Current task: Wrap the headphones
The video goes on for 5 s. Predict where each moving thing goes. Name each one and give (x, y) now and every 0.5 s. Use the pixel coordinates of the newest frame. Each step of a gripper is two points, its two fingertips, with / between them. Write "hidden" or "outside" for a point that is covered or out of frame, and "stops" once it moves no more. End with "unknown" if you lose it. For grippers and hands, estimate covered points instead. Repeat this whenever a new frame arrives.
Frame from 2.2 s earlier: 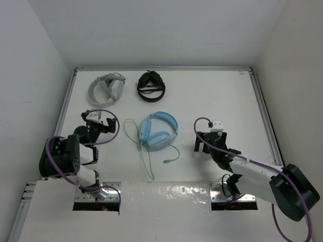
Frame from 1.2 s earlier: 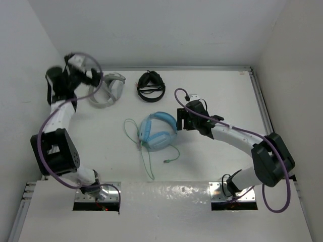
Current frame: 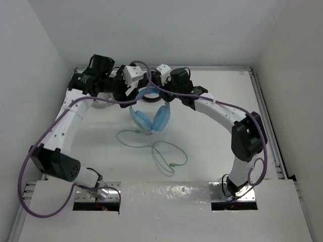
light blue headphones with green cable: (150, 111) (145, 115) (142, 117) (139, 104) (138, 71) (134, 55) (131, 51) (130, 54) (131, 60) (133, 71) (134, 92)
robot's left gripper: (129, 87)/(136, 102) (134, 90)/(141, 102) (130, 95)/(131, 97) (127, 99)/(129, 100) (114, 69)/(117, 69) (108, 56)/(111, 55) (105, 54)/(108, 53) (104, 57)/(107, 55) (103, 63)/(106, 62) (115, 76)/(118, 74) (119, 99)/(122, 98)
robot's right gripper: (160, 95)/(160, 95) (151, 99)/(151, 98) (151, 97)/(152, 96) (161, 79)/(178, 68) (181, 110)/(197, 98) (174, 131)/(185, 120) (172, 129)/(177, 124) (177, 124)/(186, 117) (167, 133)/(170, 131) (131, 129)/(131, 129) (129, 111)/(129, 111)

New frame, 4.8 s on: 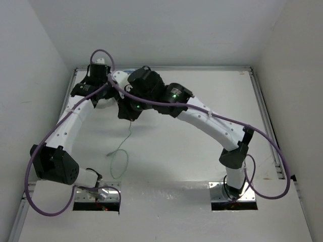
light blue headphones with green cable: (129, 85) (145, 108) (146, 110) (150, 109) (153, 112) (157, 97) (158, 84) (157, 69) (148, 54) (140, 78) (135, 102)
robot's left gripper: (117, 92)/(119, 91) (126, 91)/(129, 93) (132, 89)/(134, 91) (135, 90)/(138, 92) (140, 98)/(142, 99) (144, 81)/(146, 82) (142, 67)/(144, 67) (140, 64)/(142, 63) (125, 53)/(127, 51) (121, 74)/(124, 73) (121, 94)/(124, 95)
robot's right gripper: (119, 116)/(119, 116) (159, 102)/(159, 102) (169, 95)/(169, 95) (176, 91)/(176, 91) (178, 84)/(185, 80) (163, 99)/(172, 96) (167, 101)/(179, 98) (170, 96)/(170, 96) (140, 128)/(140, 128) (122, 127)/(123, 127) (143, 133)/(143, 133)

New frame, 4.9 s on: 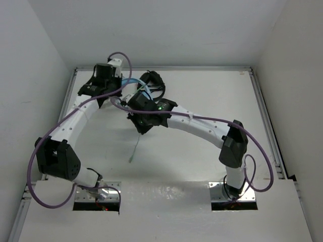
light blue headphones with green cable: (135, 96) (135, 121) (142, 113) (145, 111) (151, 106) (154, 99) (154, 94) (155, 88) (155, 82) (144, 76) (142, 81)
robot's left gripper: (117, 89)/(120, 90) (119, 103)/(122, 104) (125, 99)/(128, 100) (132, 93)/(134, 94) (137, 88)/(139, 89) (139, 88)/(141, 89) (139, 83)/(141, 83) (137, 79)/(140, 79) (136, 78)/(138, 78) (128, 84)/(130, 82) (128, 91)/(129, 89)
robot's right gripper: (138, 131)/(138, 131) (152, 117)/(152, 117) (172, 102)/(172, 102) (170, 93)/(170, 93) (174, 108)/(182, 103) (185, 117)/(194, 113) (174, 102)/(184, 99) (161, 102)/(168, 100) (160, 101)/(163, 101) (151, 116)/(152, 115) (143, 124)/(145, 122)

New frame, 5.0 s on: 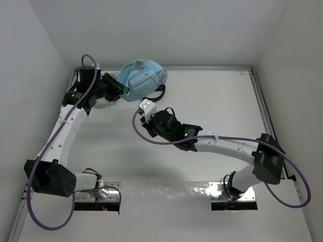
light blue headphones with green cable: (142, 80) (140, 93) (143, 115) (144, 128) (147, 130) (144, 137) (143, 138) (143, 136) (144, 134) (148, 135) (171, 130)
robot's left gripper: (128, 91)/(129, 89) (119, 100)/(122, 98) (123, 105)/(125, 106) (129, 114)/(132, 115) (133, 113)/(136, 115) (130, 121)/(132, 123) (129, 127)/(132, 128) (129, 123)/(132, 124) (128, 122)/(131, 123) (130, 112)/(139, 116) (129, 100)/(142, 104)
robot's right gripper: (143, 124)/(145, 122) (126, 129)/(127, 127) (127, 119)/(128, 117) (137, 125)/(137, 125) (140, 128)/(143, 125) (146, 130)/(153, 123) (153, 127)/(163, 120) (153, 131)/(164, 128) (156, 129)/(160, 128) (161, 131)/(165, 130) (182, 123)/(186, 124)

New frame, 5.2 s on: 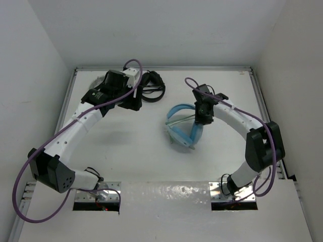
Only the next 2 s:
light blue headphones with green cable: (185, 127) (214, 132) (223, 133) stops
robot's left gripper: (128, 101)/(141, 105) (128, 100)/(141, 105) (126, 100)/(139, 105) (107, 125)/(121, 133) (107, 132)/(121, 144)
robot's right gripper: (198, 124)/(202, 124) (229, 133)/(233, 134) (239, 114)/(258, 121) (231, 129)/(248, 136) (229, 133)/(245, 141)

